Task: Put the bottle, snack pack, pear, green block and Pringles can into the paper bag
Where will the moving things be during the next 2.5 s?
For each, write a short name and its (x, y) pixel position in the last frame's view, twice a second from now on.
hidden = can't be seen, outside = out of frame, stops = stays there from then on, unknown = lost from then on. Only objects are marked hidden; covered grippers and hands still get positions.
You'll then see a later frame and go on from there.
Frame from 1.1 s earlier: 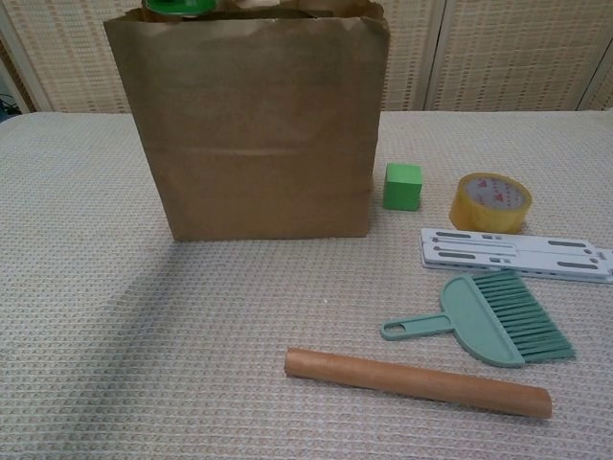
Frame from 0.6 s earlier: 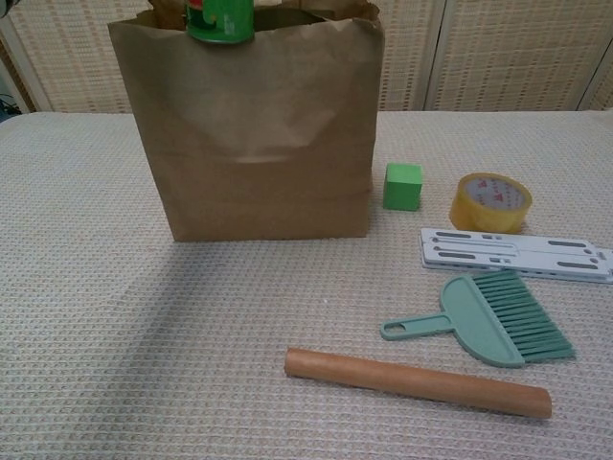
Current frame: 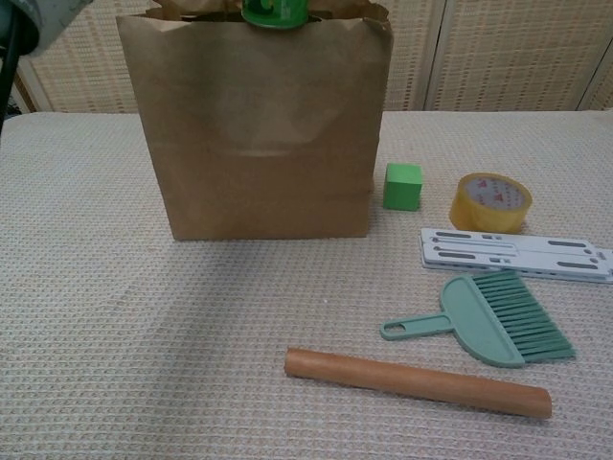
green Pringles can: (275, 11) (286, 2) (284, 6) (270, 9) (248, 9) hidden

